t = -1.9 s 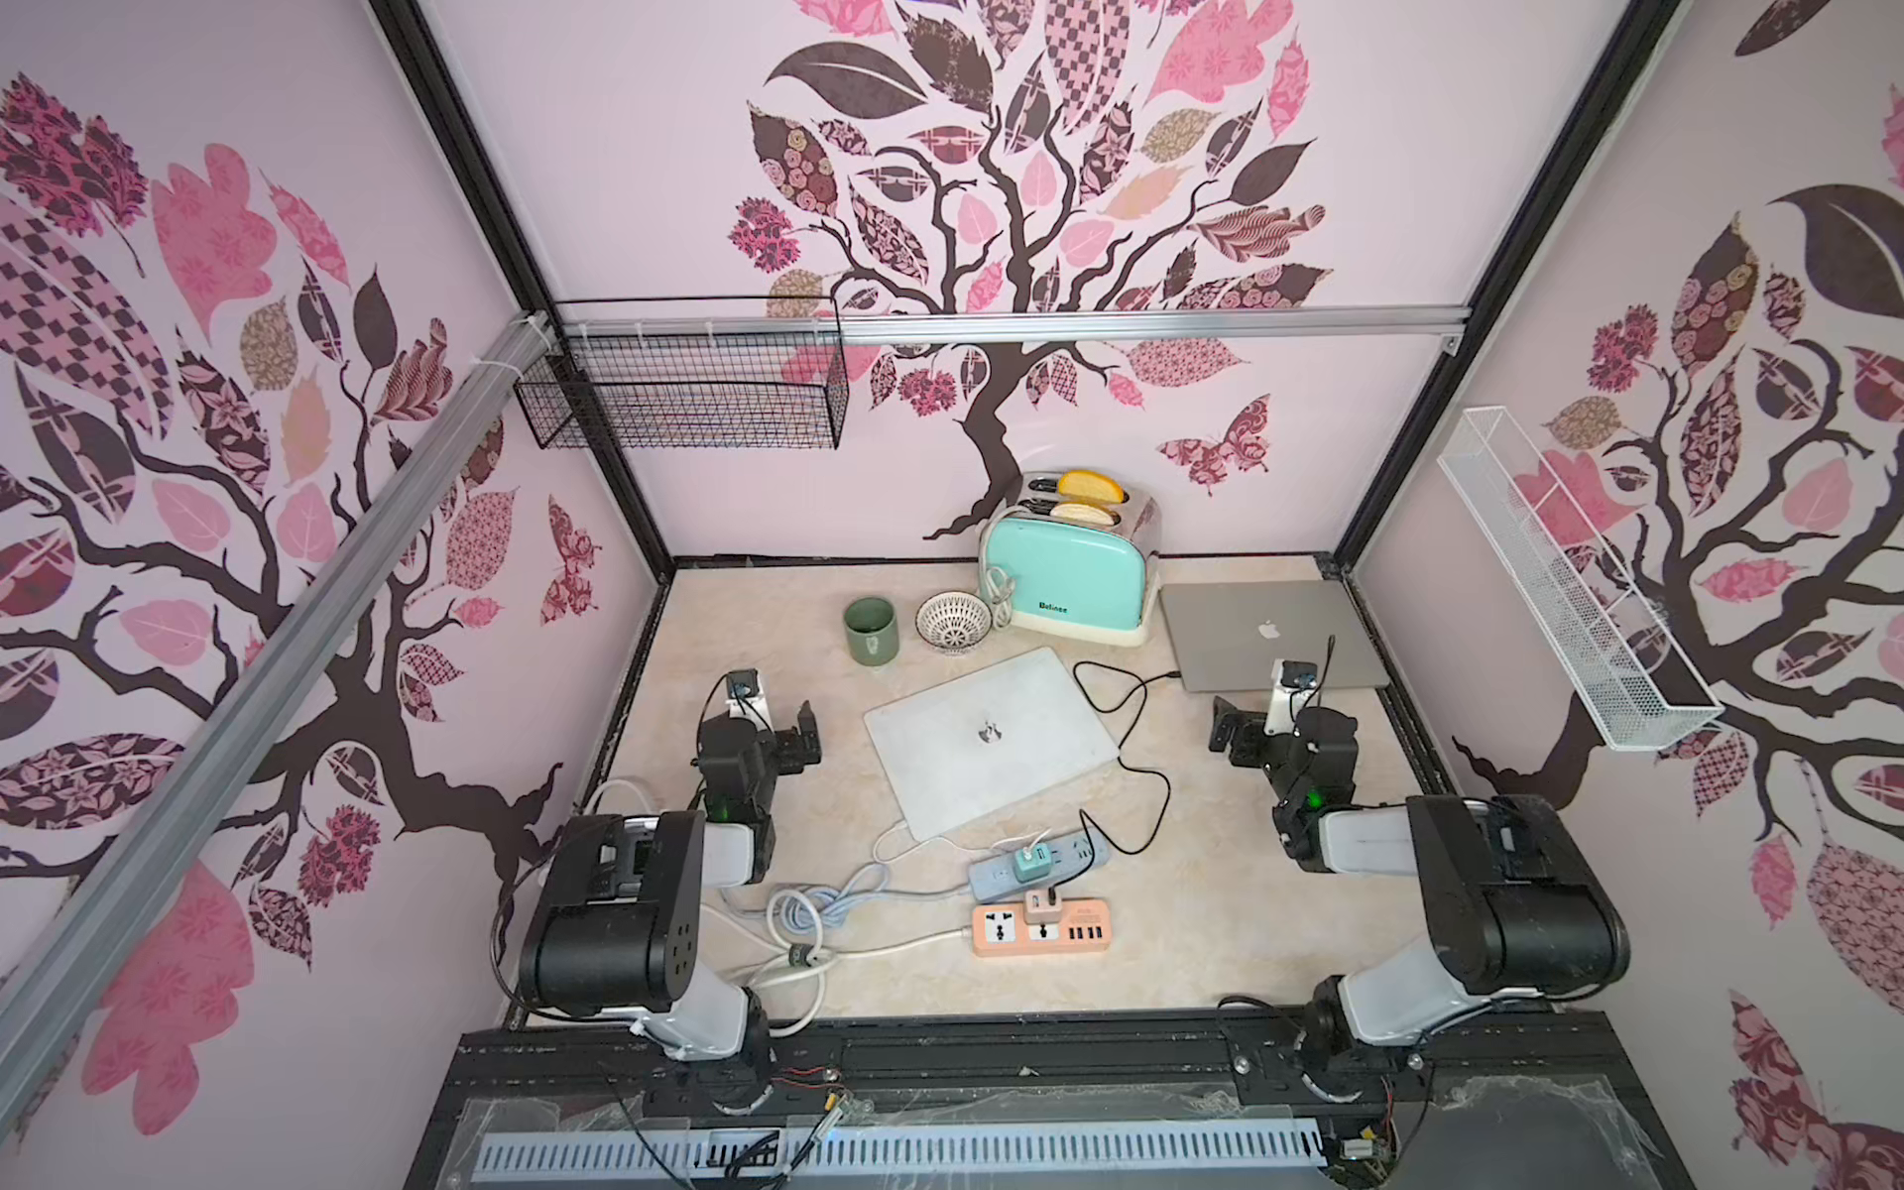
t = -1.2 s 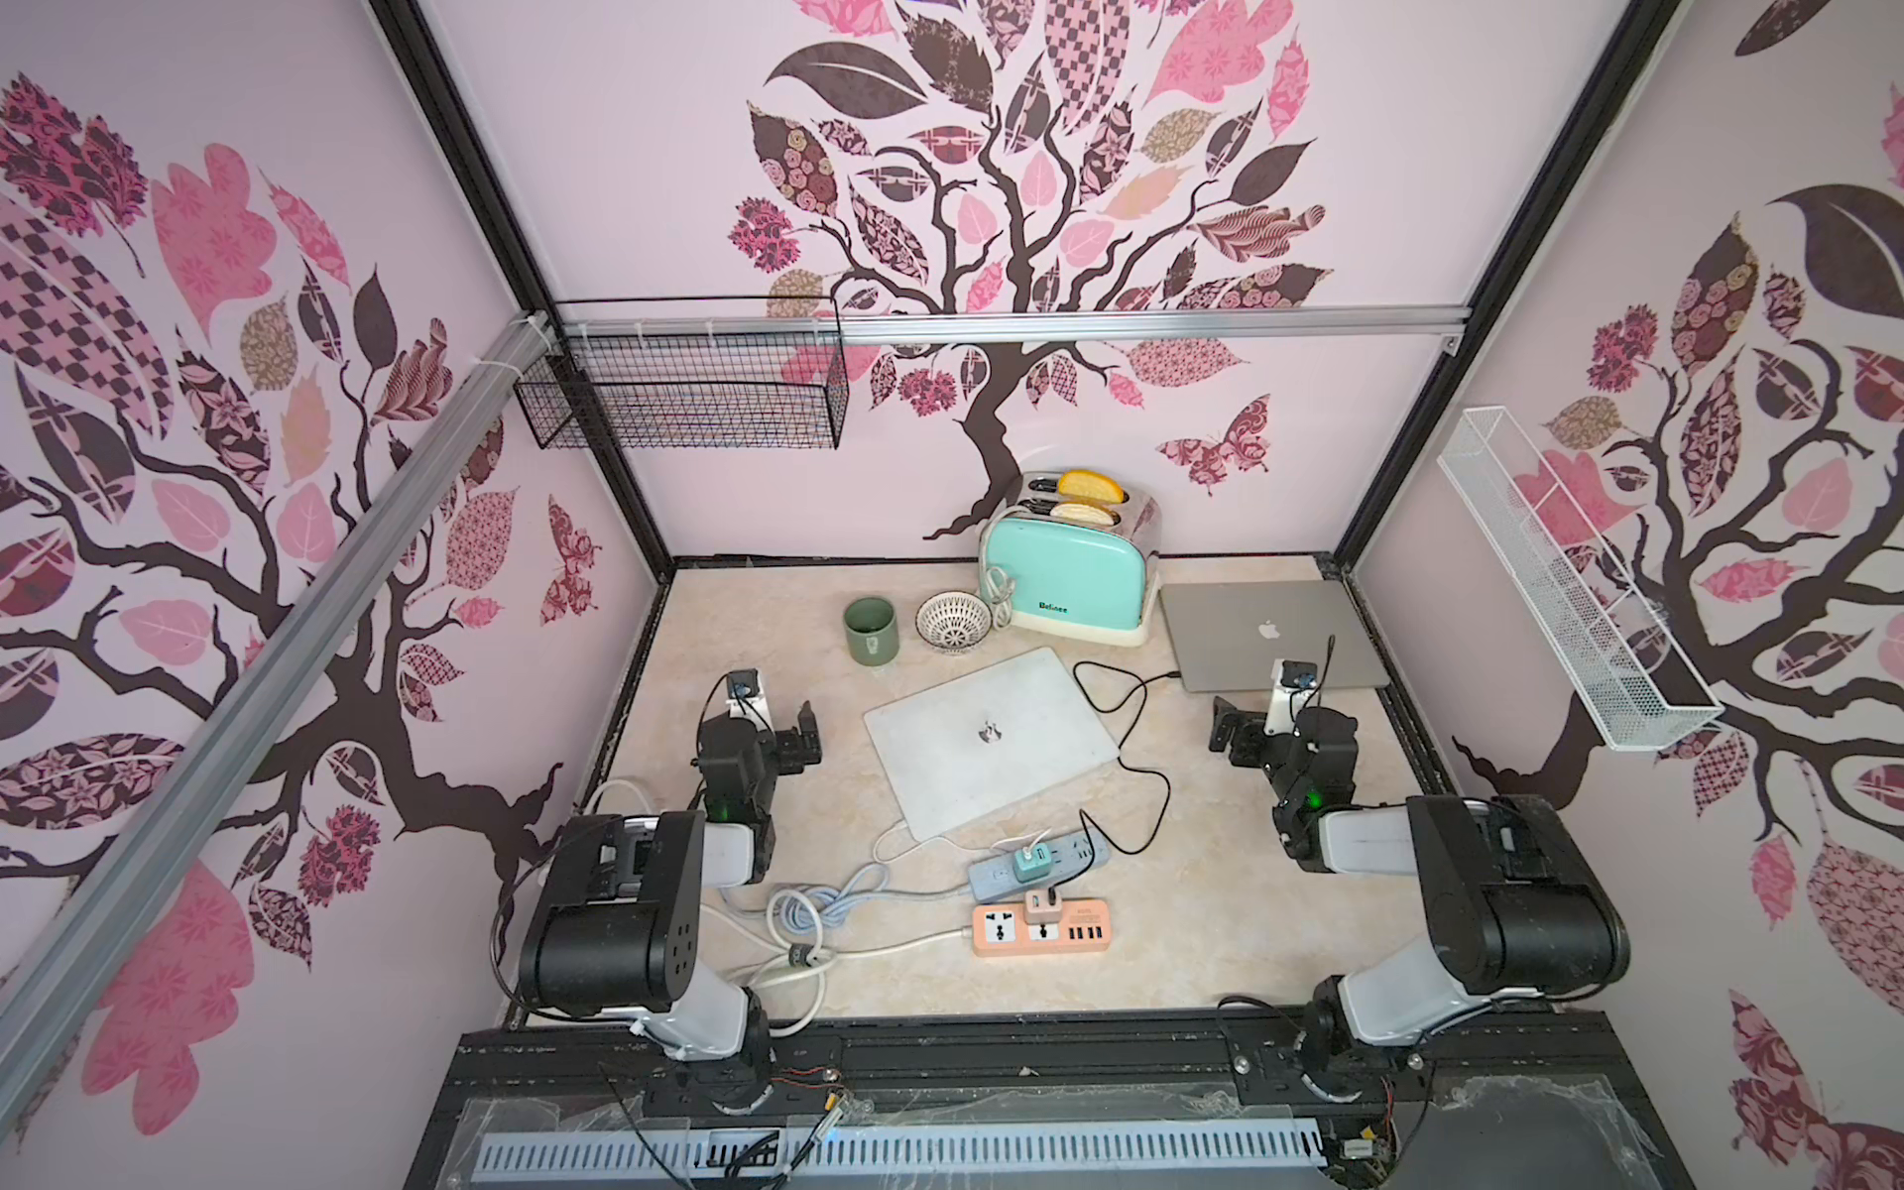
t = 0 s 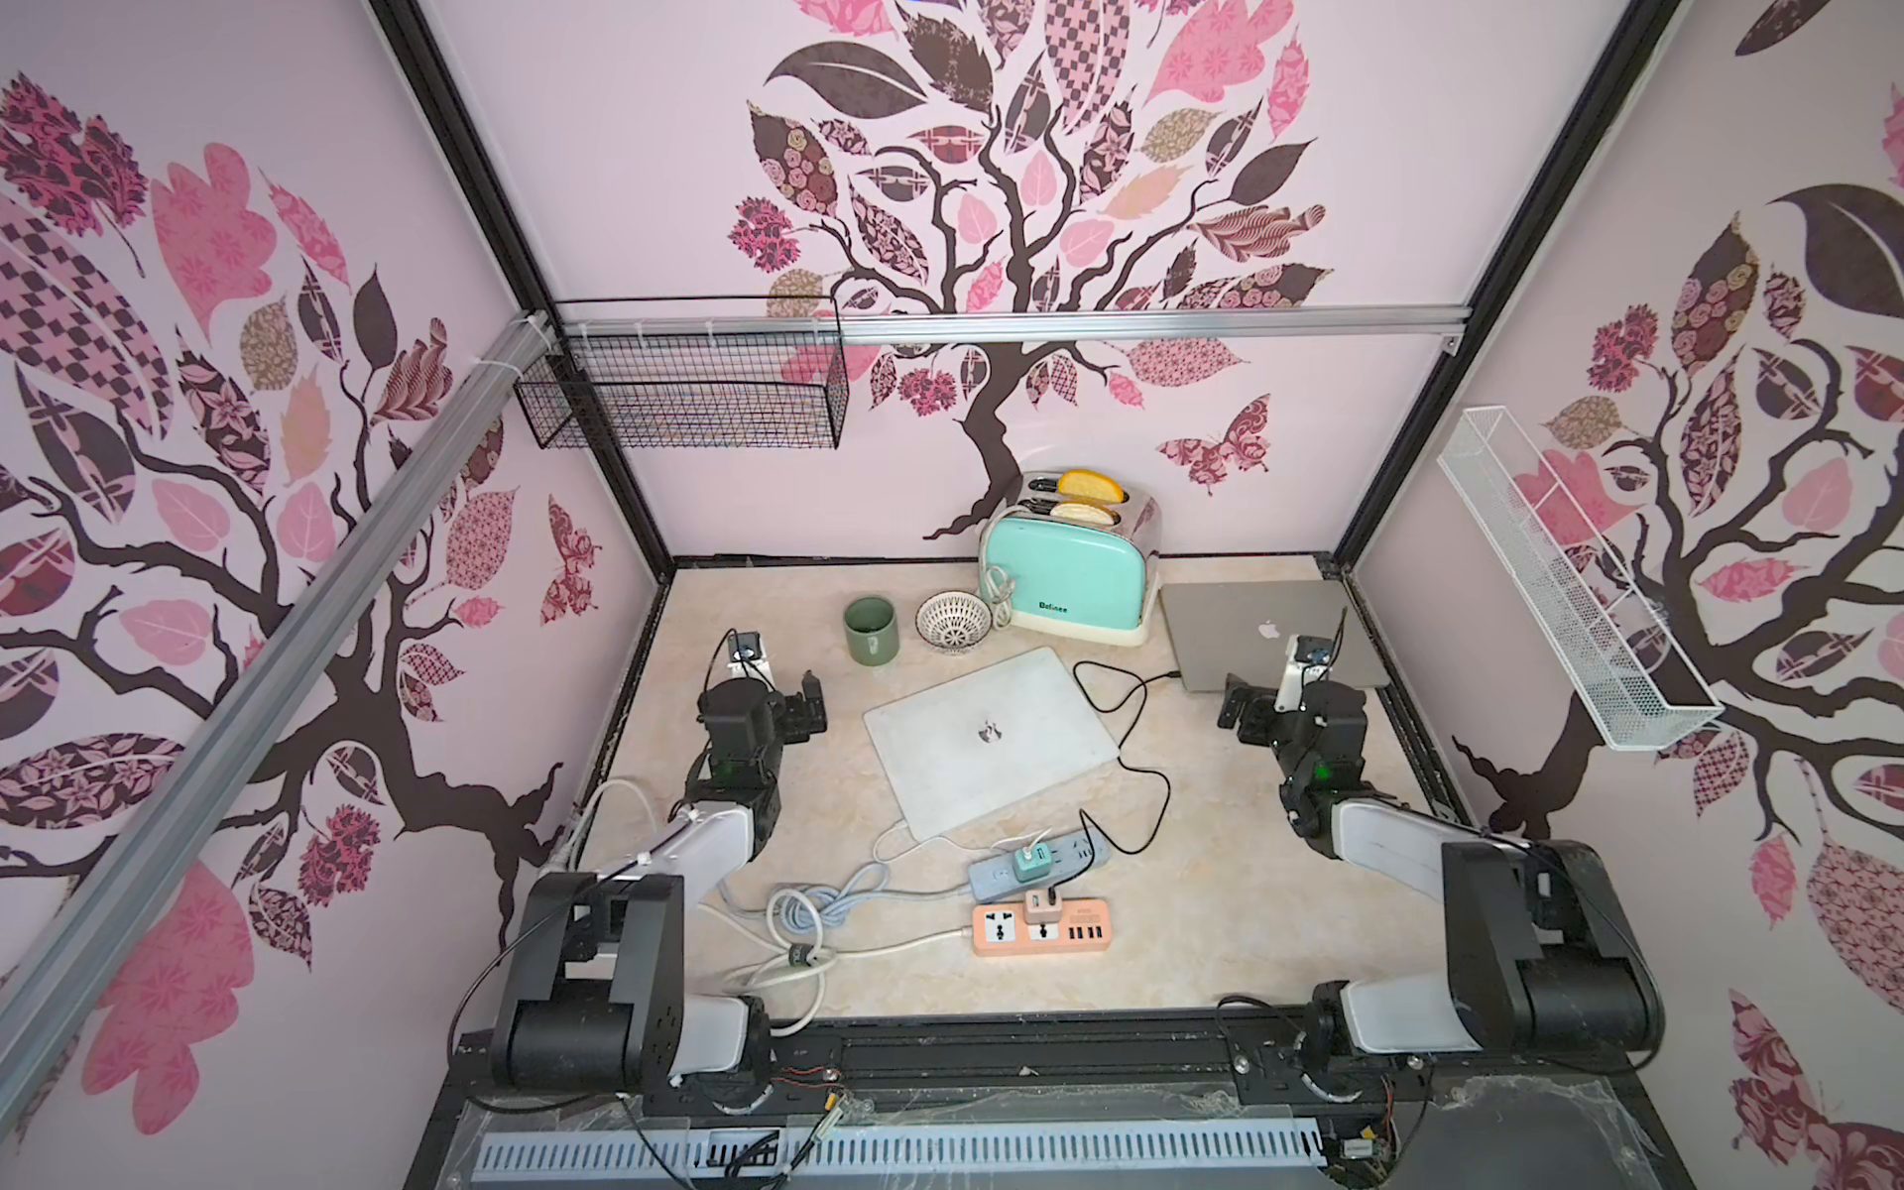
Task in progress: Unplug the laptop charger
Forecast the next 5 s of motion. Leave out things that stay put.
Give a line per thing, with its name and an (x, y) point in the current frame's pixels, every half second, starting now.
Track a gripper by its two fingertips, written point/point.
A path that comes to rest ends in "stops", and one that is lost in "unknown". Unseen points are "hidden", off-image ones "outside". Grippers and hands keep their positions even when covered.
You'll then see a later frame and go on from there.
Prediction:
robot's left gripper: (734, 682)/(807, 673) (764, 684)/(833, 662) (841, 727)/(906, 710) (867, 736)/(931, 719) (869, 735)/(932, 719) (859, 725)/(920, 710) (854, 729)/(917, 715) (851, 743)/(913, 728) (849, 744)/(911, 729) (843, 751)/(907, 733) (834, 782)/(893, 753)
robot's right gripper: (1229, 677)/(1299, 687) (1219, 635)/(1282, 665) (1163, 669)/(1208, 716) (1148, 674)/(1173, 714) (1138, 661)/(1152, 689) (1143, 674)/(1149, 687) (1145, 684)/(1146, 685) (1133, 686)/(1134, 687) (1127, 689)/(1128, 690) (1141, 677)/(1159, 701) (1091, 640)/(1138, 659)

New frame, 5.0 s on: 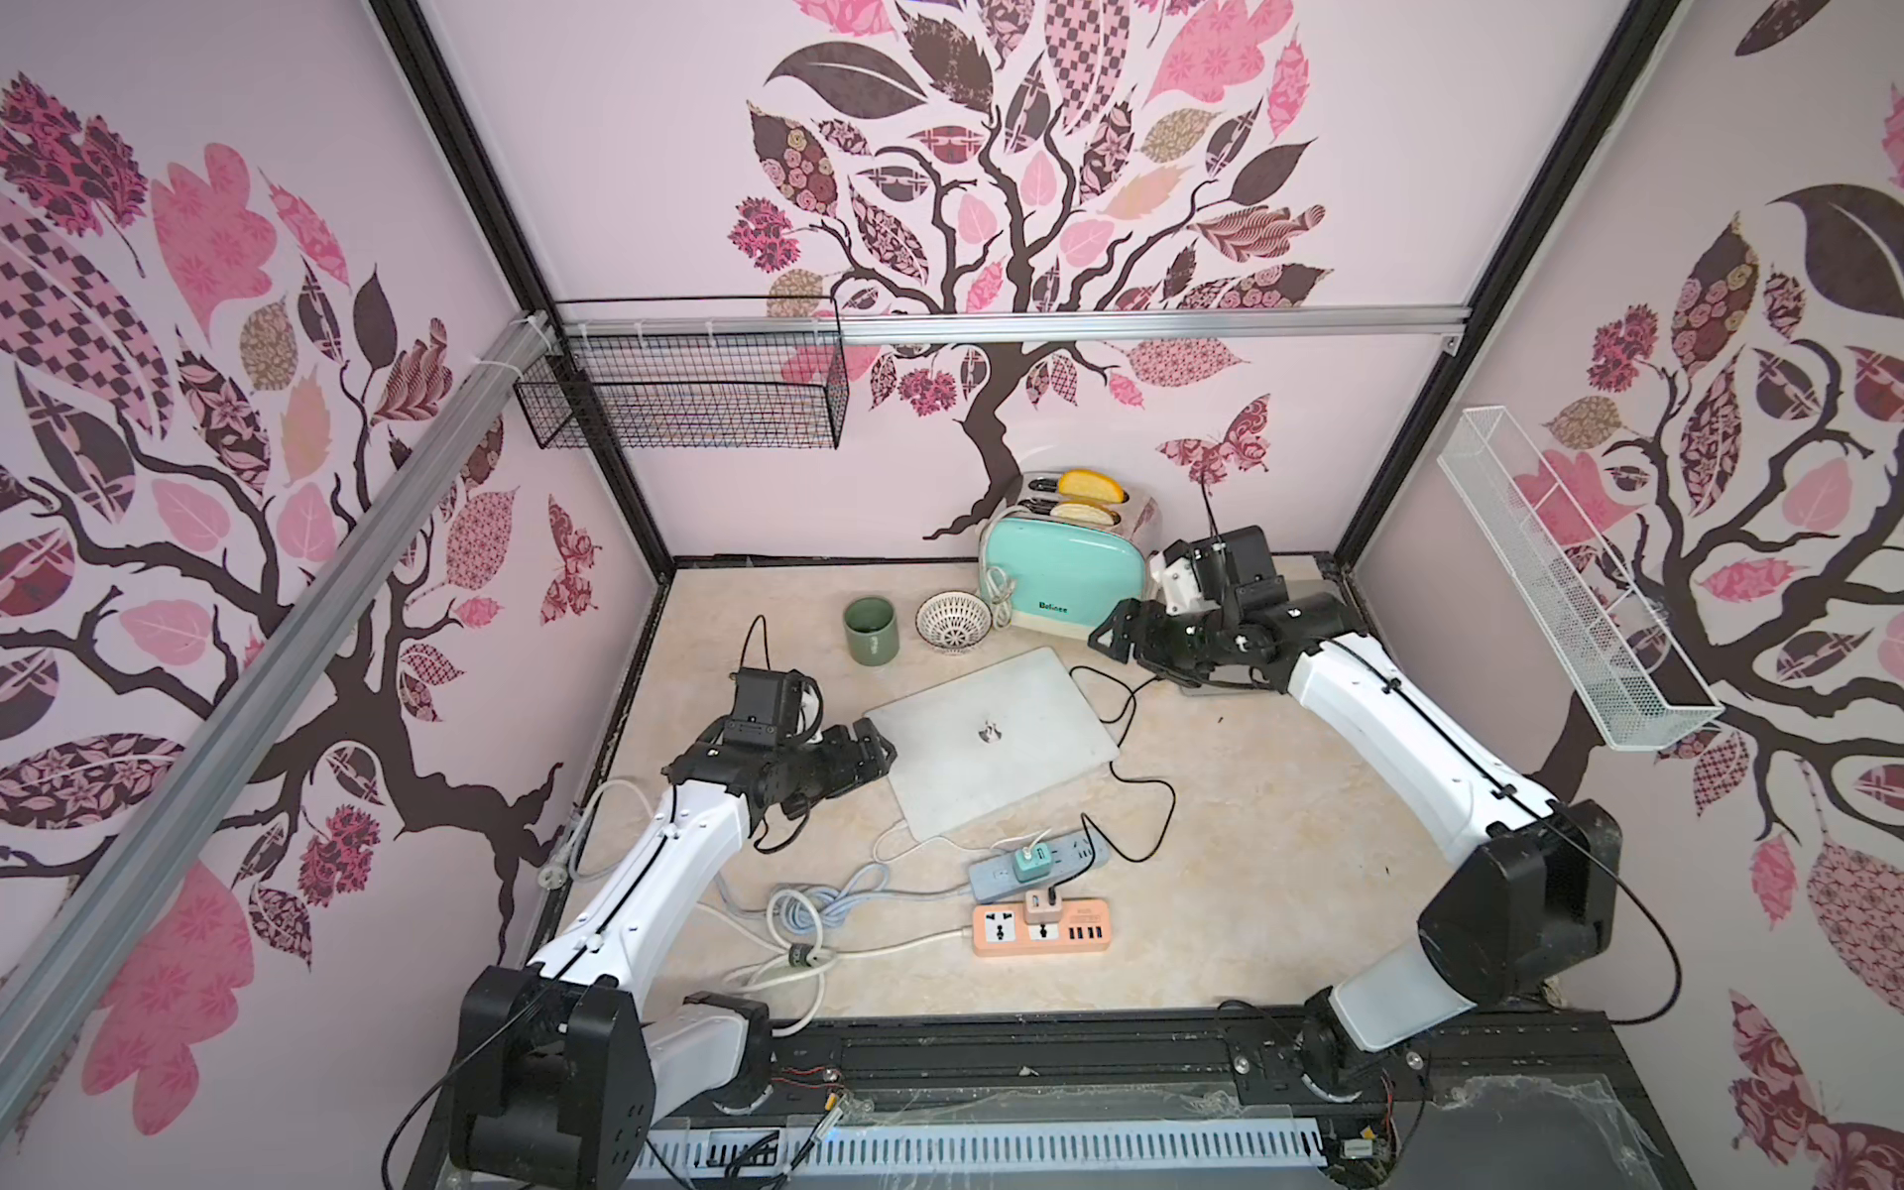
robot's left gripper: (834, 782)/(893, 753) (885, 856)/(949, 839) (915, 856)/(985, 839) (954, 884)/(1029, 870) (947, 921)/(1020, 906) (977, 913)/(1036, 899) (986, 908)/(1041, 896) (984, 911)/(1036, 901) (984, 911)/(1035, 901) (989, 905)/(1040, 897) (1002, 895)/(1051, 889)
robot's right gripper: (1091, 640)/(1138, 659) (1113, 786)/(1163, 789) (1121, 806)/(1180, 814) (1139, 837)/(1196, 849) (1093, 901)/(1151, 907) (1051, 875)/(1099, 881) (1049, 868)/(1079, 872) (1053, 864)/(1073, 866) (1061, 846)/(1065, 846) (1078, 842)/(1080, 842) (1095, 833)/(1097, 833)

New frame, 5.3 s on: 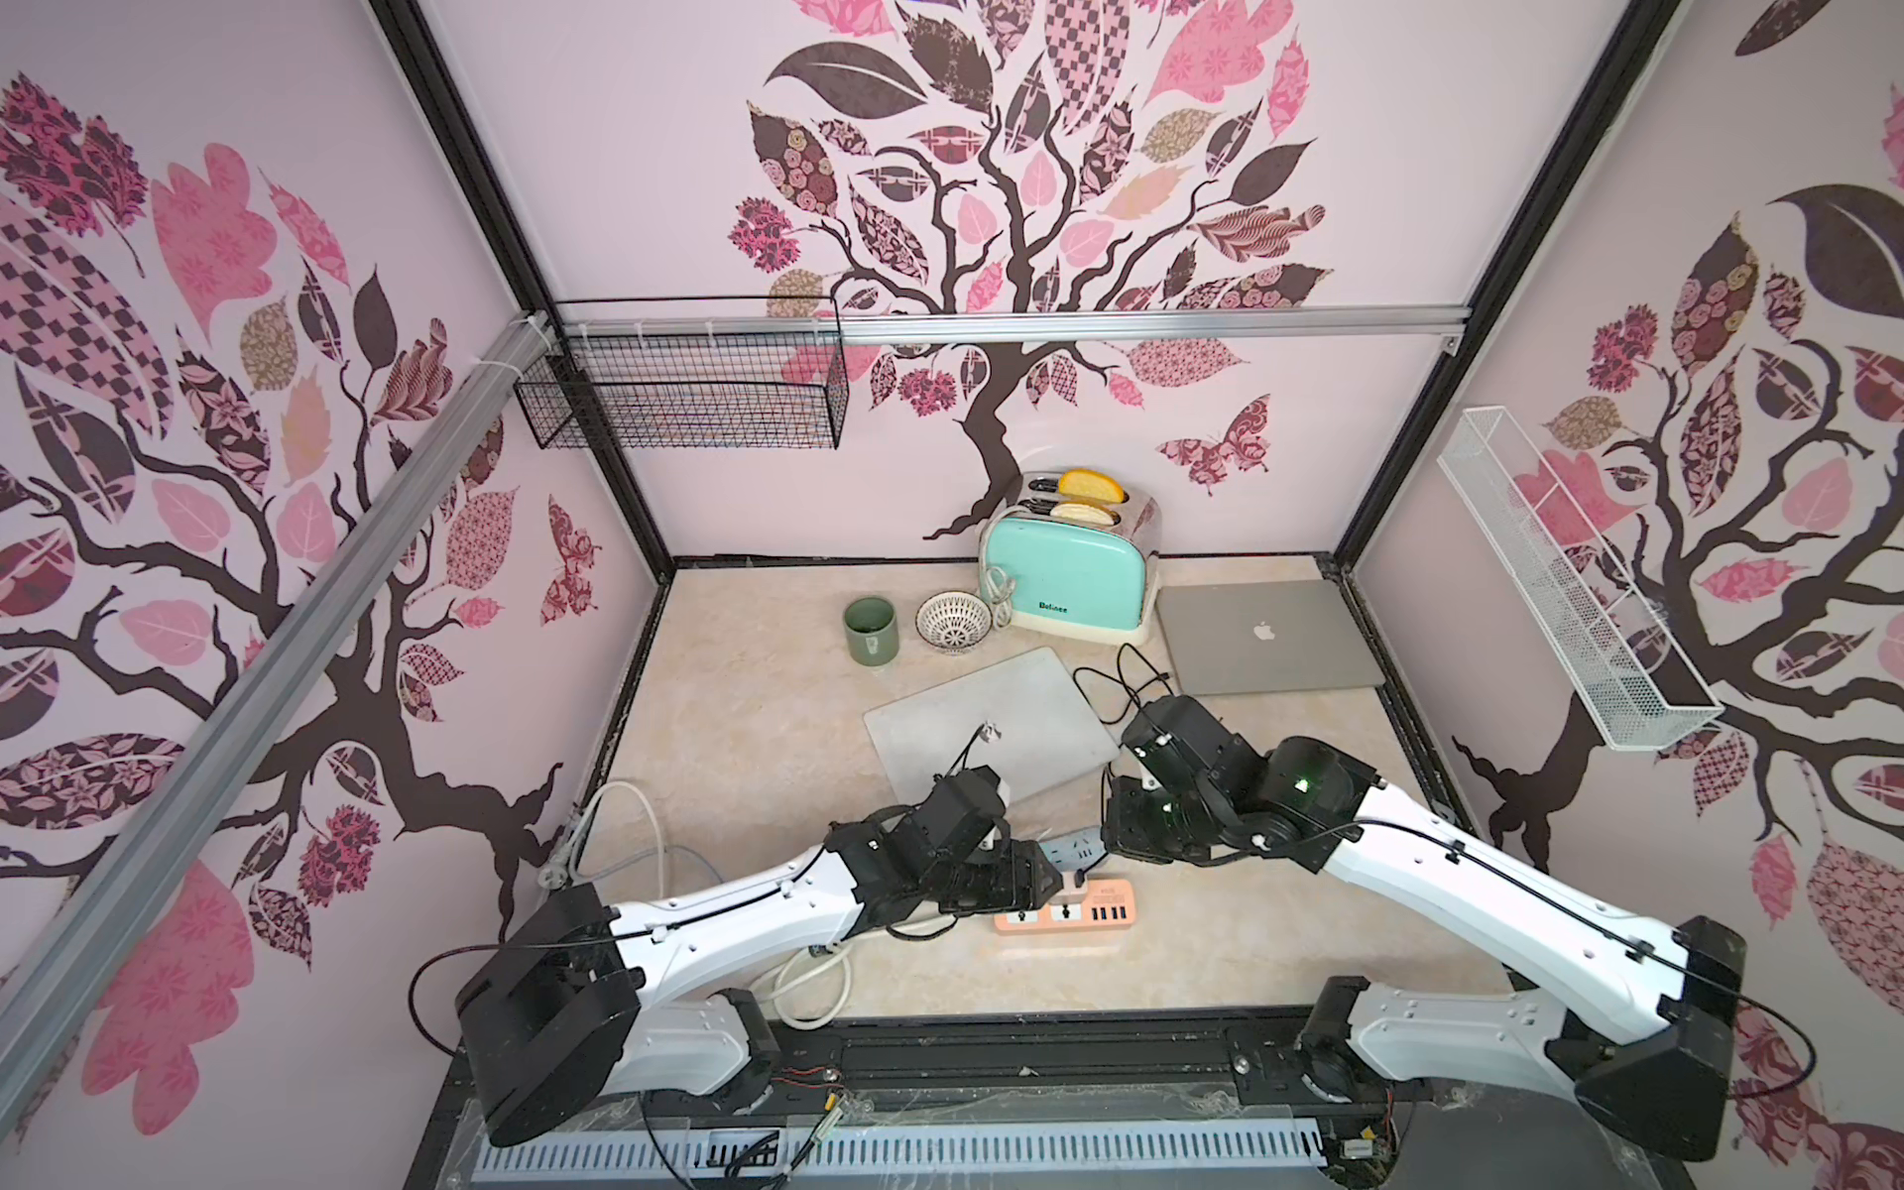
orange power strip: (1065, 907) (1069, 910) (1071, 920) (1072, 937) (1074, 934) (1072, 941) (1070, 950) stops
pink charger brick: (1068, 884) (1075, 888) (1077, 898) (1078, 910) (1083, 910) (1078, 917) (1073, 926) stops
robot's left gripper: (1007, 891)/(1056, 886) (1024, 879)/(1072, 875) (1012, 907)/(1061, 904) (1017, 914)/(1066, 912) (1017, 914)/(1067, 912) (1013, 916)/(1065, 917) (995, 922)/(1057, 929) (956, 915)/(1020, 921) (936, 954)/(994, 957) (945, 953)/(998, 956) (955, 952)/(1006, 954)
robot's right gripper: (1104, 830)/(1106, 830) (1130, 822)/(1132, 822) (1122, 853)/(1125, 854) (1107, 851)/(1109, 852) (1089, 812)/(1090, 813) (1206, 812)/(1207, 813) (1184, 850)/(1197, 856) (1164, 862)/(1218, 890) (1067, 906)/(1127, 920) (1039, 917)/(1098, 929) (1051, 928)/(1096, 936)

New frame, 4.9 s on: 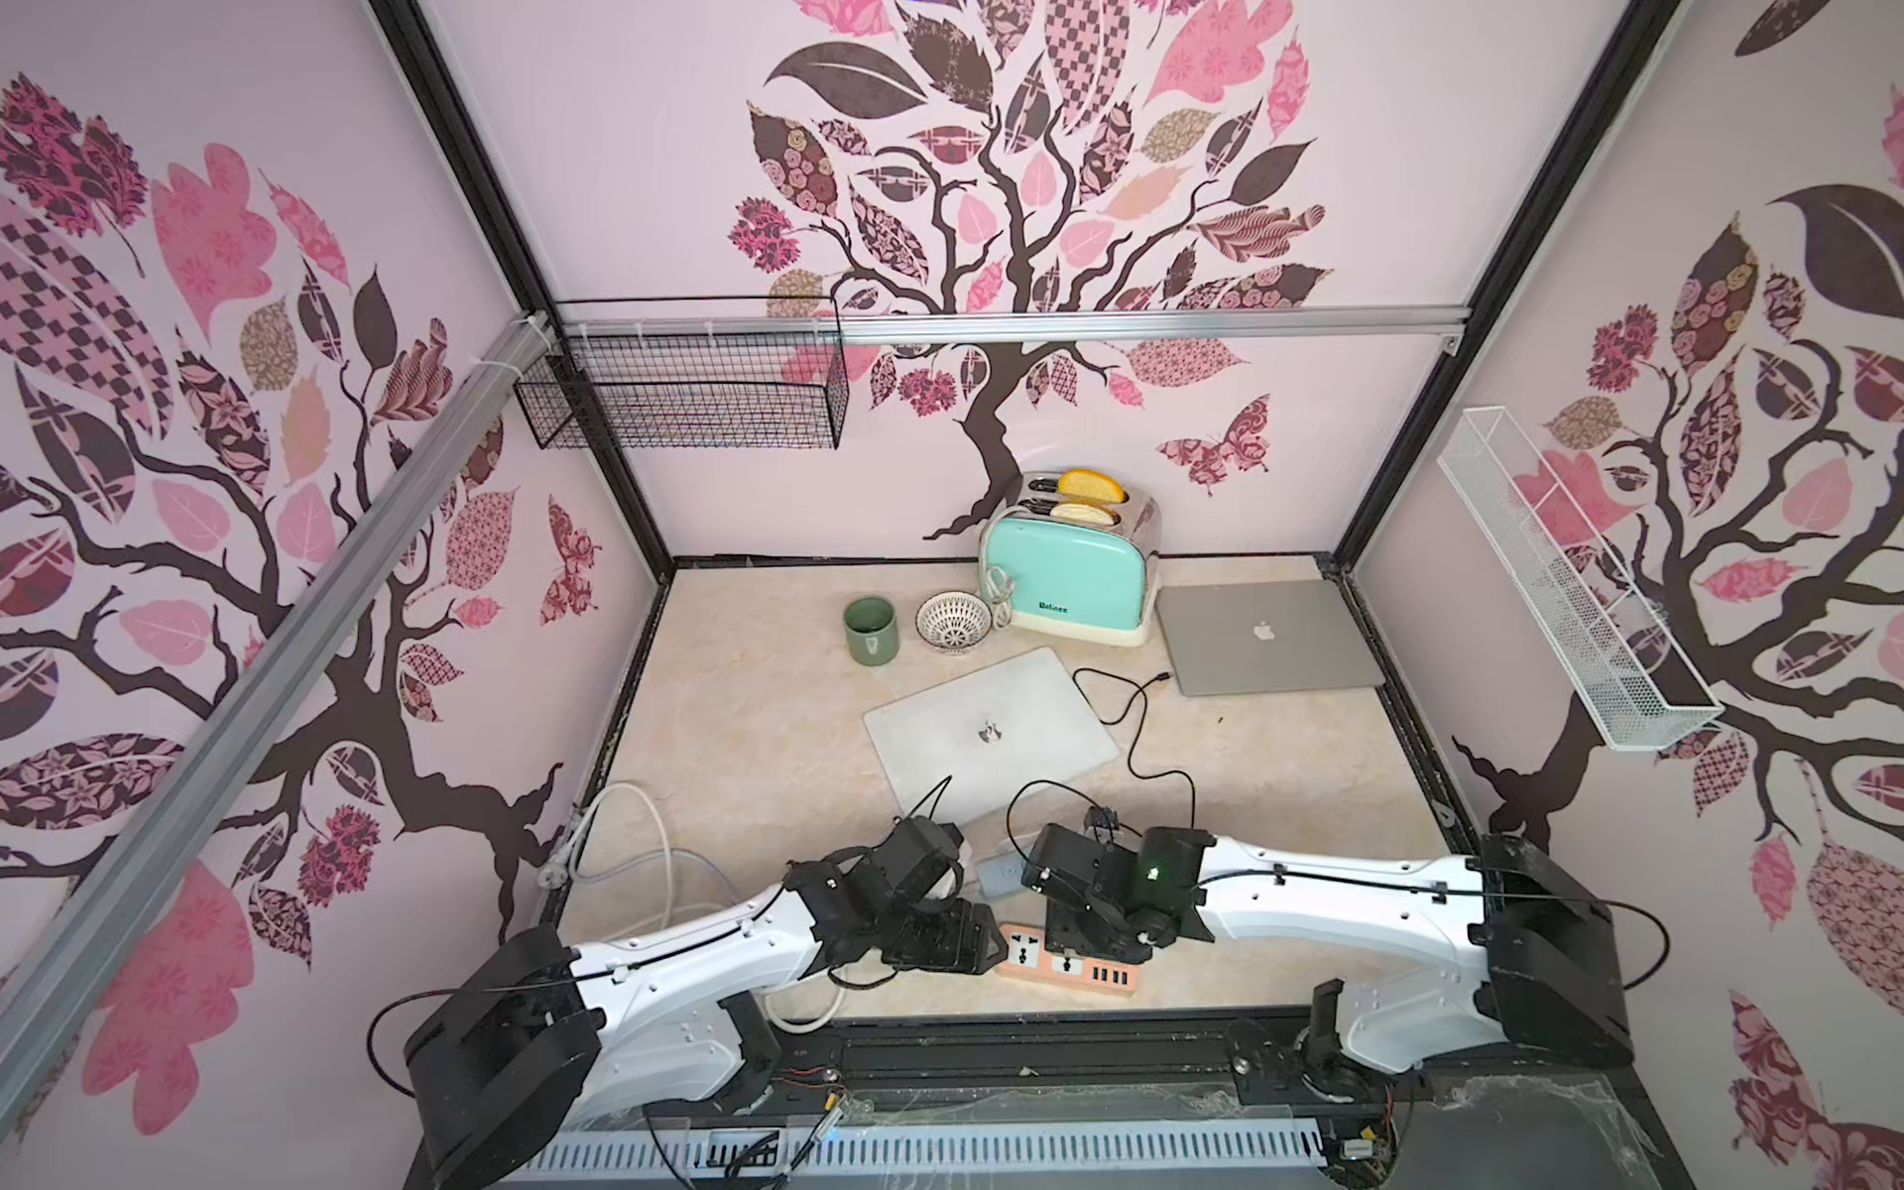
robot's left gripper: (954, 952)/(1005, 955) (958, 953)/(1006, 955) (960, 954)/(1007, 963) (966, 952)/(1009, 960) (979, 948)/(1019, 954) (992, 948)/(1023, 953) (994, 948)/(1024, 952) (1000, 947)/(1031, 952) (998, 945)/(1035, 952) (985, 950)/(1031, 961) (979, 937)/(1032, 953)
robot's right gripper: (1051, 928)/(1098, 936) (1053, 928)/(1087, 932) (1052, 926)/(1085, 929) (1051, 925)/(1084, 927) (1051, 925)/(1084, 927) (1055, 925)/(1088, 926) (1057, 924)/(1090, 926) (1046, 905)/(1079, 908) (1093, 881)/(1126, 889) (1157, 868)/(1189, 881) (1141, 853)/(1171, 865)

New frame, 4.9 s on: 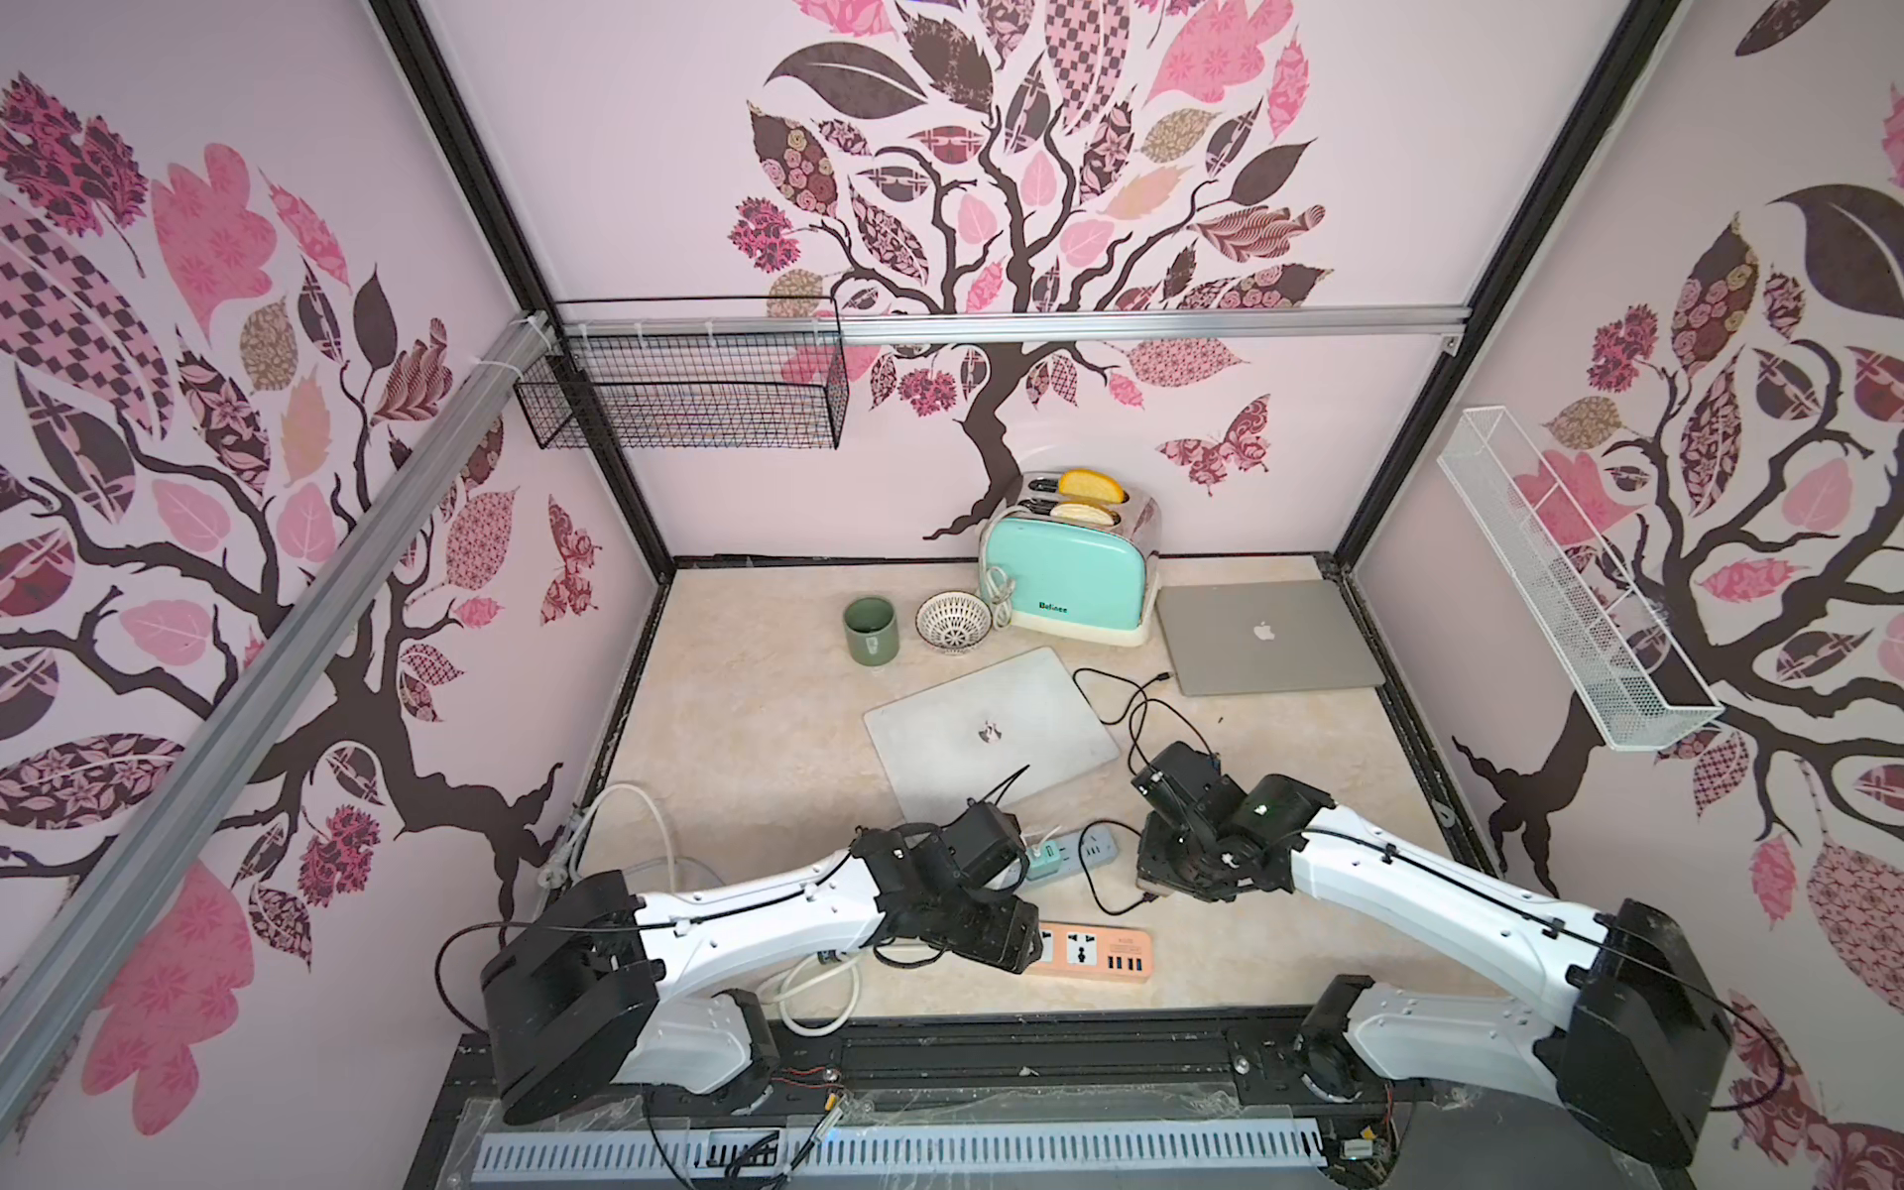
robot's left gripper: (986, 938)/(1038, 953) (943, 924)/(999, 935) (930, 924)/(987, 934) (909, 894)/(975, 893) (899, 874)/(966, 866) (872, 815)/(936, 794) (843, 796)/(896, 767) (845, 845)/(887, 823) (862, 851)/(894, 838) (868, 840)/(891, 833) (883, 836)/(887, 835)
robot's right gripper: (1142, 861)/(1173, 872) (1131, 856)/(1161, 867) (1119, 855)/(1168, 871) (1107, 787)/(1176, 809) (1041, 708)/(1119, 724) (962, 675)/(1034, 674) (927, 707)/(993, 704) (930, 757)/(995, 758) (929, 785)/(992, 788) stops

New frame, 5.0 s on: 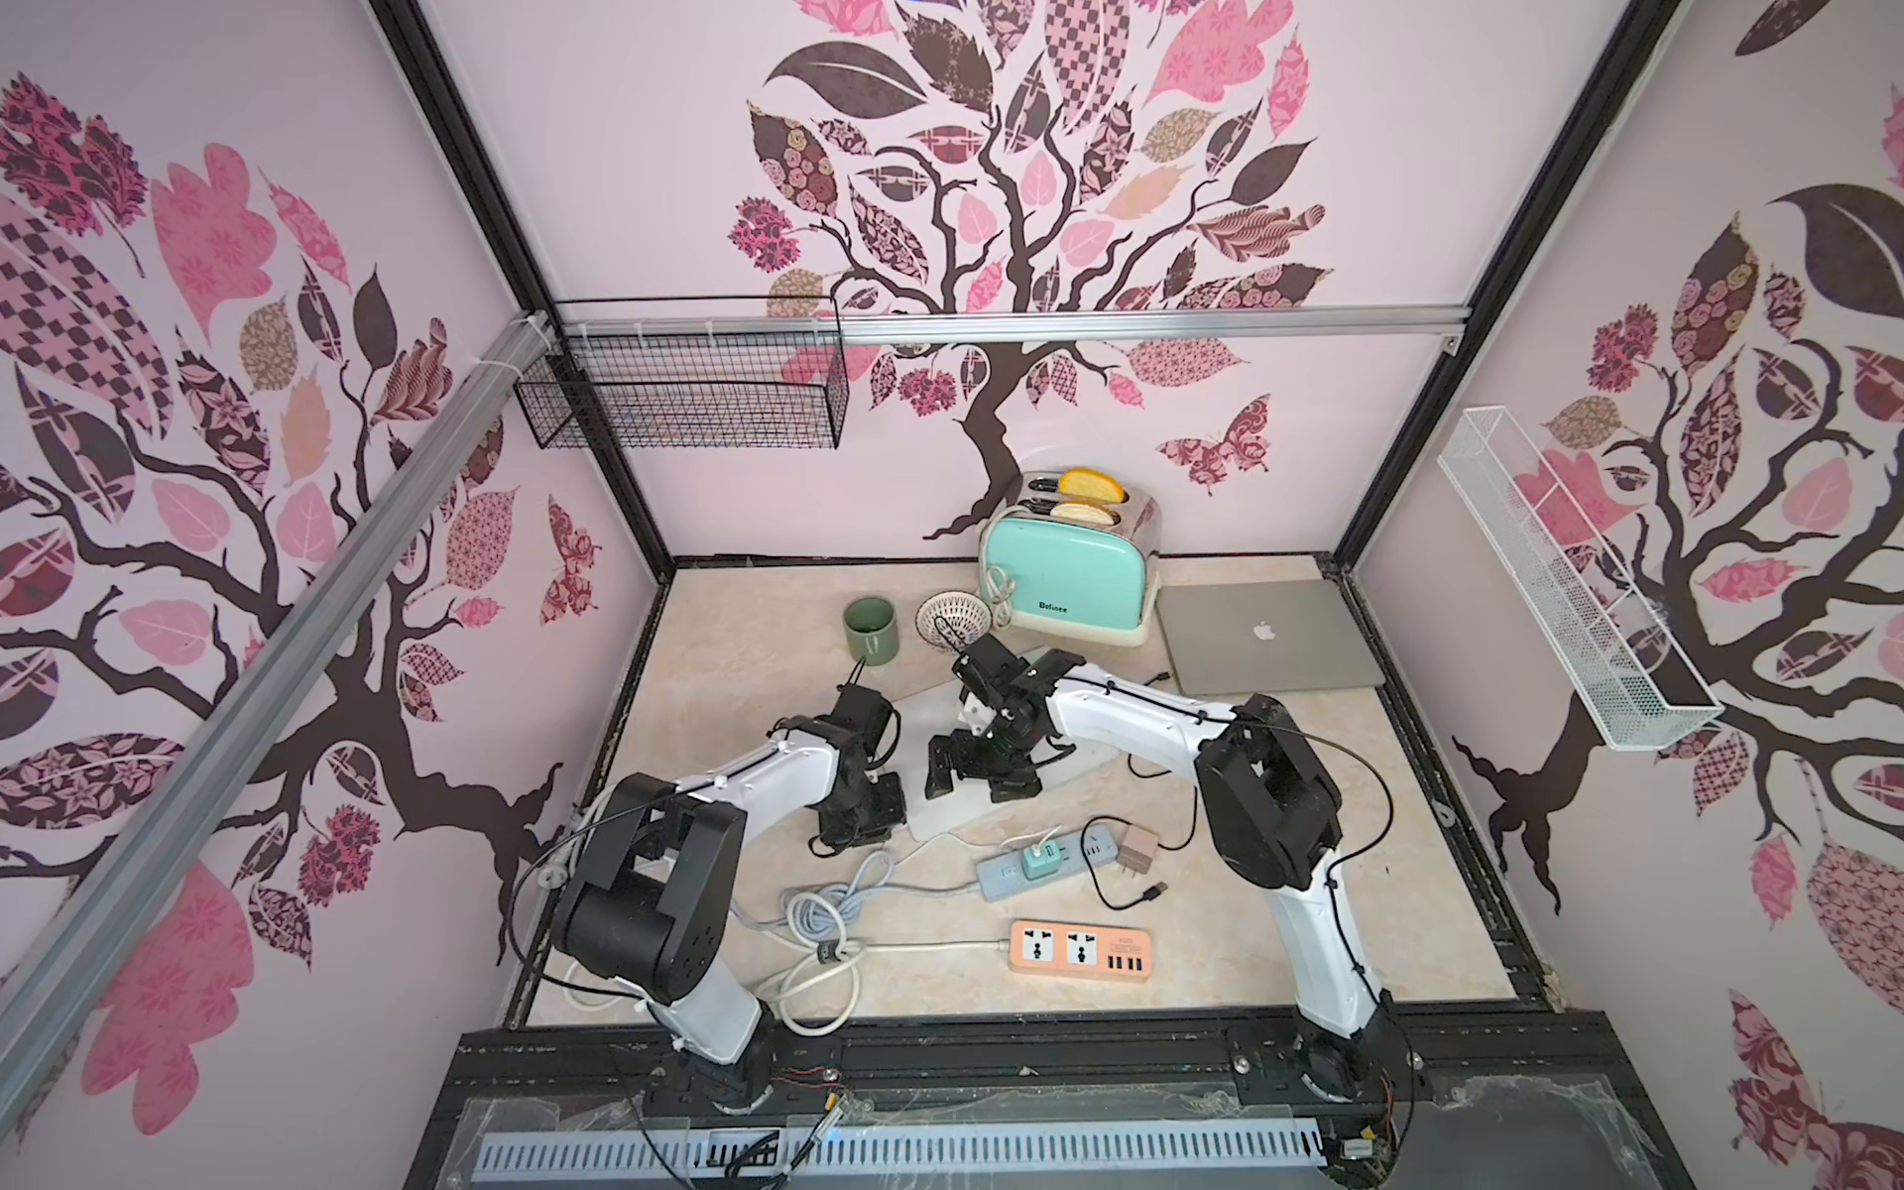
robot's left gripper: (883, 836)/(888, 835) (874, 849)/(893, 844) (884, 850)/(888, 849) (877, 858)/(879, 858) (855, 856)/(883, 850) (899, 837)/(941, 829) (952, 844)/(1016, 844) (996, 852)/(1041, 856) (1017, 841)/(1044, 844) (1040, 829)/(1045, 830) (1034, 829)/(1036, 830)
robot's right gripper: (926, 795)/(989, 800) (925, 794)/(988, 800) (925, 794)/(988, 801) (926, 794)/(988, 801) (931, 791)/(995, 795) (1007, 768)/(1078, 766) (1090, 856)/(1163, 869) (1052, 848)/(1119, 864) (1044, 848)/(1109, 867) stops

